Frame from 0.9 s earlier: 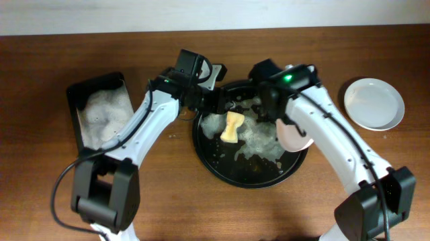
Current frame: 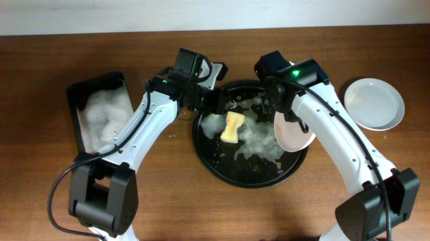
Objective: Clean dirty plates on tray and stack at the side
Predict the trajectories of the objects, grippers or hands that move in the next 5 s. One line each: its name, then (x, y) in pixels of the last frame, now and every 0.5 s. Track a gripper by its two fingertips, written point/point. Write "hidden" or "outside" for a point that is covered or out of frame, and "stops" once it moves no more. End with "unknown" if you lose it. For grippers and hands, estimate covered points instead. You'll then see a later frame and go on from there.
pale pink plate: (295, 127) (366, 87) (368, 100) stops
yellow sponge: (232, 127) (232, 127) (232, 127) (232, 127) (226, 112) (127, 116) (104, 124) stops
robot's left gripper: (222, 102)/(235, 104) (222, 103)/(235, 105) (221, 104)/(236, 106) (228, 117)/(245, 125) (233, 122)/(233, 122) (102, 111)/(103, 110) (91, 103)/(115, 98) (95, 100)/(132, 97) stops
robot's right gripper: (318, 108)/(319, 108) (397, 95)/(398, 95) (389, 108)/(400, 120) (348, 86)/(364, 96) (340, 90)/(356, 99) (340, 90)/(356, 99) (286, 105)/(304, 105) (260, 121)/(291, 117) (293, 110)/(332, 94) (302, 152)/(339, 144) (299, 151)/(335, 143)

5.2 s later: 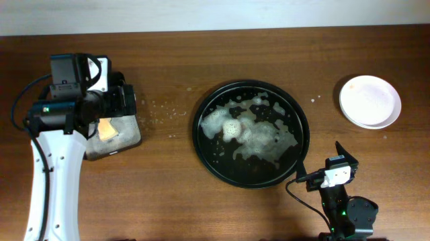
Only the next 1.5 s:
robot's left gripper: (96, 99)/(133, 97) (81, 133)/(125, 131) (108, 151)/(146, 152) (110, 153)/(147, 153)

